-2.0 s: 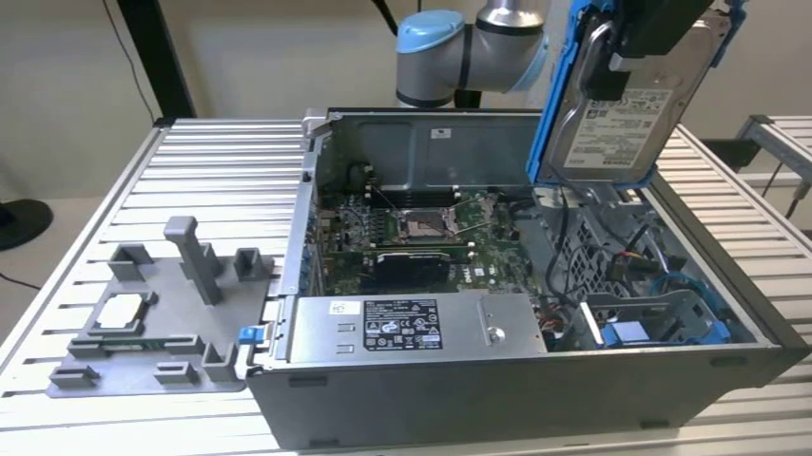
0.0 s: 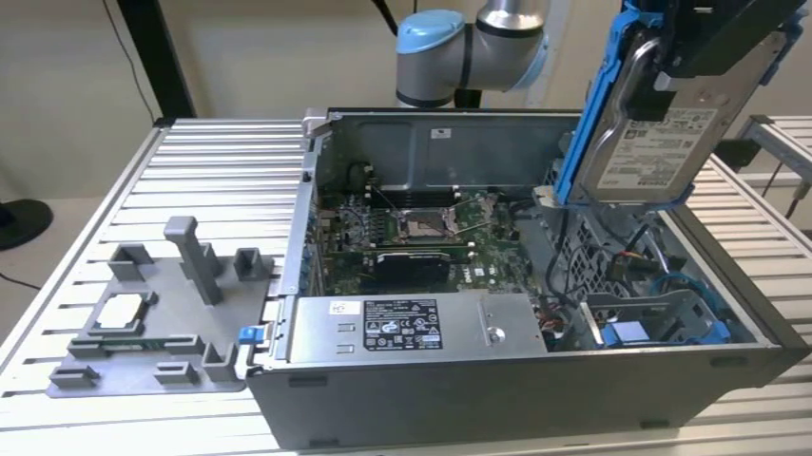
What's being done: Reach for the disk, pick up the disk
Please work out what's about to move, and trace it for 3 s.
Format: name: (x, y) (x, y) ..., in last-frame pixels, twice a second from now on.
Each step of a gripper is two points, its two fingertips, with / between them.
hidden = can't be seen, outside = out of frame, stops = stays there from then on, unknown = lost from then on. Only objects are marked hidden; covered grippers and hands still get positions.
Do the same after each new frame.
hard disk in blue caddy: (667, 105) (677, 114) (686, 122) (695, 130) (703, 141) (708, 155) (713, 168)
robot gripper: (646, 117)/(639, 104) (657, 125)/(651, 112) (669, 134)/(662, 121) (681, 143)/(673, 129) (690, 154)/(682, 140) (696, 168)/(688, 153) (702, 182)/(693, 167)

